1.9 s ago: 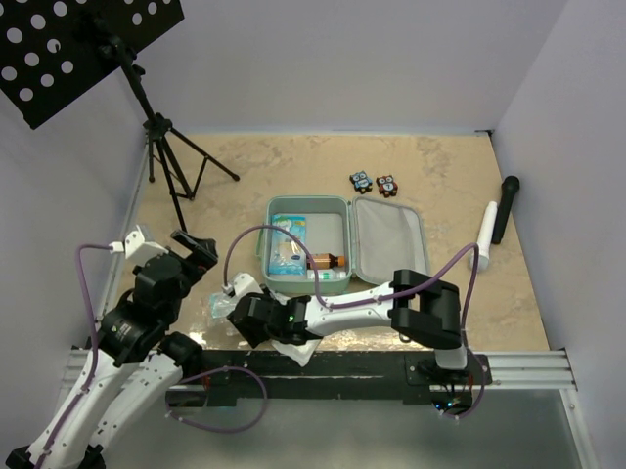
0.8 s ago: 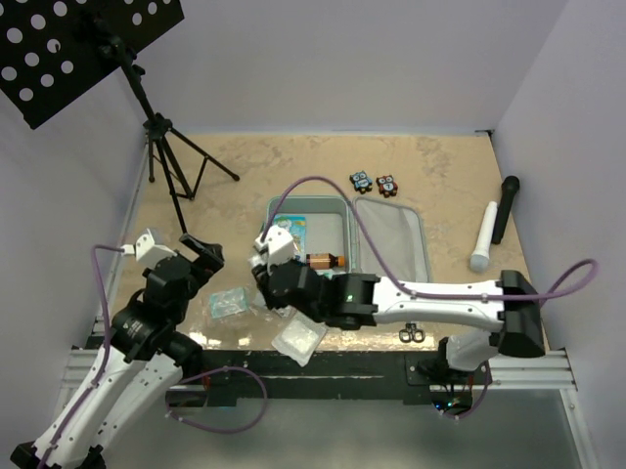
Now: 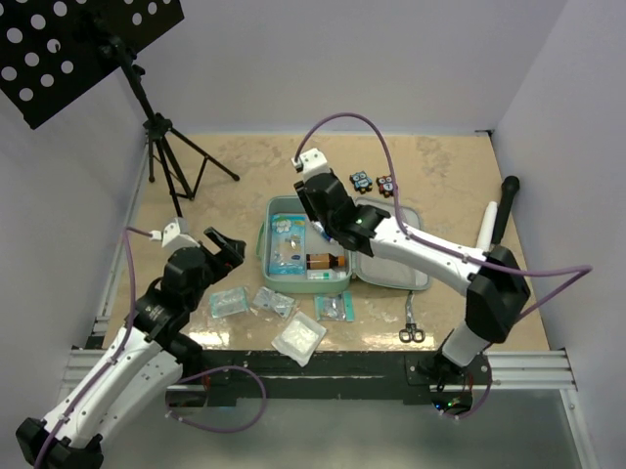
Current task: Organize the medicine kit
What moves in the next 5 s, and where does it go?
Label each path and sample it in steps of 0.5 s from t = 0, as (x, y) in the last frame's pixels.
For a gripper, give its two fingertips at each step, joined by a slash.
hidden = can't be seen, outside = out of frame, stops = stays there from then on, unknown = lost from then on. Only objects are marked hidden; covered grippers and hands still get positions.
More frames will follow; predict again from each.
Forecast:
blue and white bandage roll: (323, 231) (325, 232) (326, 232) (325, 239) (322, 246) (322, 248) (322, 248) hidden hidden (322, 249) (322, 249)
robot's left gripper: (217, 259)/(242, 242) (221, 260)/(247, 245) (221, 261)/(247, 245) (225, 261)/(251, 247) (228, 261)/(253, 247) (227, 260)/(252, 246) (227, 262)/(253, 248) (223, 266)/(249, 252) (223, 266)/(249, 251) (221, 270)/(247, 254) (222, 272)/(248, 256)
robot's right gripper: (312, 198)/(325, 192) (321, 207)/(324, 205) (318, 210)/(321, 209) (321, 232)/(324, 230) (314, 226)/(318, 224) (314, 233)/(316, 232) (313, 243)/(315, 241) (298, 223)/(308, 217) (275, 329)/(290, 310) (284, 349)/(299, 329) (290, 344)/(298, 333)

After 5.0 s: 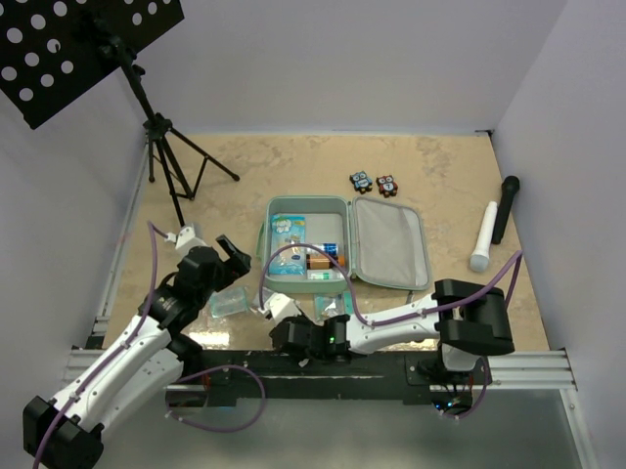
white gauze packet: (299, 338) (303, 320) (315, 259) (322, 222) (320, 224) (320, 226) hidden (320, 226) stops
robot's right gripper: (289, 344)/(299, 333) (295, 337)/(295, 337) (289, 262)/(289, 262) (302, 218)/(302, 218) (314, 216)/(314, 216) (304, 217)/(317, 216) (305, 205)/(320, 202) (290, 287)/(302, 279) (308, 308)/(319, 301) (321, 320)/(337, 315) (314, 316)/(332, 311)

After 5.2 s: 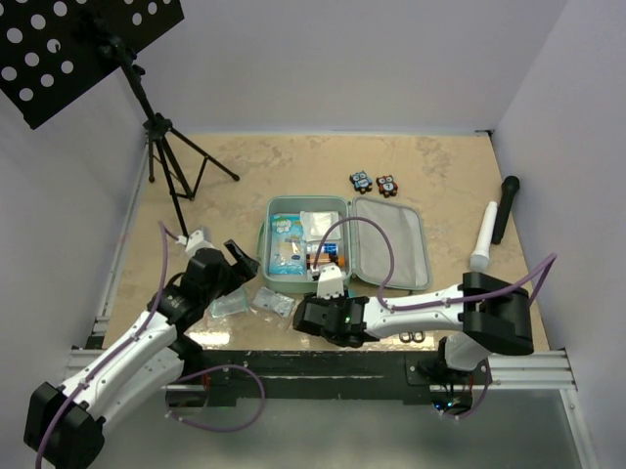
clear bag with teal header: (336, 307) hidden hidden (334, 305) (324, 311) hidden hidden hidden (321, 220) hidden hidden
robot's right gripper: (316, 317)/(334, 312) (317, 309)/(335, 306) (319, 305)/(337, 302) (316, 309)/(327, 305) (306, 321)/(315, 317) (306, 308)/(306, 308) (327, 240)/(327, 240) (317, 216)/(317, 216) (306, 211)/(306, 211) (310, 218)/(310, 218) (305, 228)/(323, 219)

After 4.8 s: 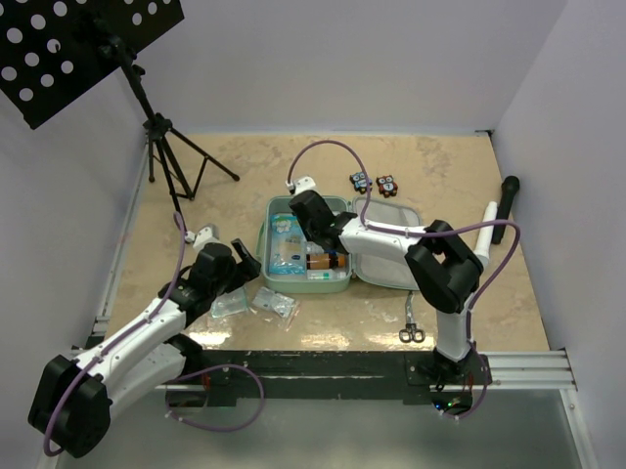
blue and white bandage roll: (322, 249) (322, 249) (322, 249) (322, 249) (322, 249) (322, 249) (322, 249) (319, 246) (309, 239) (297, 231) (291, 228)
white gauze packet: hidden (320, 226) (320, 226) (320, 226) (320, 226) (320, 226) (320, 226) (317, 223) (305, 218) (291, 212) (285, 209)
clear bag with teal header: hidden (326, 228) hidden hidden hidden (329, 229) (329, 229) (325, 225) (314, 219) (300, 212) (294, 209)
mint green medicine case: (345, 244) (345, 244) (345, 244) (345, 244) (345, 244) (345, 244) (345, 244) (341, 240) (331, 233) (319, 225) (314, 222)
red owl figure: (387, 186) (387, 186) (387, 186) (387, 186) (387, 186) (387, 186) (387, 186) (387, 186) (384, 181) (379, 174) (377, 171)
robot's left gripper: (234, 277)/(259, 264) (234, 277)/(259, 264) (233, 277)/(259, 264) (233, 277)/(259, 264) (232, 277)/(258, 263) (237, 254)/(266, 245) (254, 237)/(271, 235) (264, 234)/(265, 234) (248, 231)/(249, 231) (224, 227)/(245, 221) (221, 211)/(246, 199)
robot's right gripper: (312, 225)/(316, 223) (308, 214)/(311, 213) (305, 215)/(305, 215) (319, 226)/(319, 226) (318, 222)/(323, 221) (326, 206)/(339, 205) (346, 226)/(360, 226) (349, 229)/(363, 228) (354, 229)/(368, 229) (355, 240)/(381, 243) (373, 267)/(395, 283)

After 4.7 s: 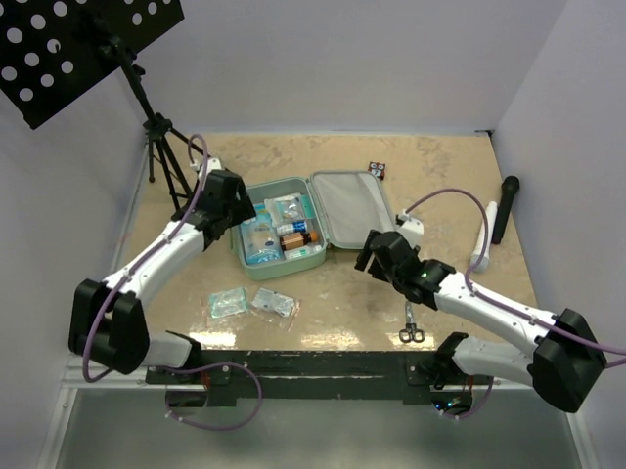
robot's left gripper: (222, 218)/(247, 208) (222, 219)/(246, 206) (236, 231)/(258, 220) (238, 232)/(260, 222) (238, 236)/(259, 226) (235, 236)/(257, 226) (231, 234)/(253, 225) (224, 245)/(245, 234) (233, 238)/(253, 228) (232, 239)/(251, 229) (229, 242)/(250, 233)
robot's right gripper: (359, 257)/(385, 265) (378, 271)/(398, 288) (381, 261)/(399, 277) (411, 203)/(443, 220) (421, 205)/(456, 211) (415, 202)/(448, 208) (415, 202)/(448, 208) (406, 203)/(439, 203) (397, 155)/(433, 143) (405, 224)/(430, 203) (418, 268)/(432, 237)

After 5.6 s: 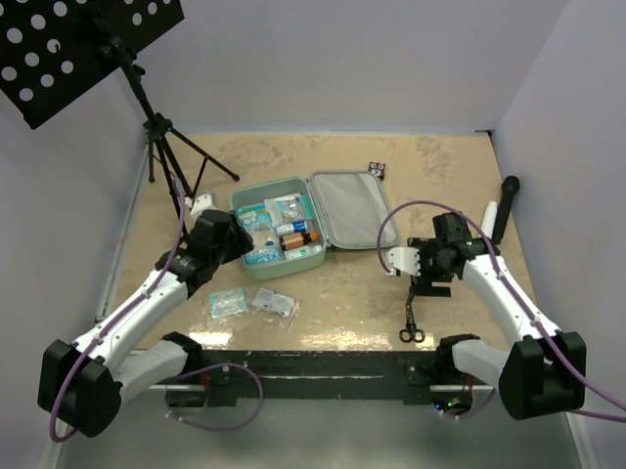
robot's left gripper: (229, 247)/(250, 238) (233, 247)/(253, 238) (238, 245)/(258, 236) (238, 245)/(258, 235) (238, 243)/(258, 233) (237, 243)/(257, 233) (236, 247)/(255, 237) (232, 247)/(251, 237) (229, 244)/(249, 235) (215, 241)/(246, 227) (215, 249)/(246, 246)
robot's right gripper: (431, 288)/(429, 256) (427, 292)/(422, 261) (420, 293)/(415, 263) (414, 290)/(413, 260) (406, 279)/(415, 249) (391, 246)/(410, 222) (403, 178)/(436, 164) (415, 183)/(449, 182) (400, 206)/(431, 199) stops

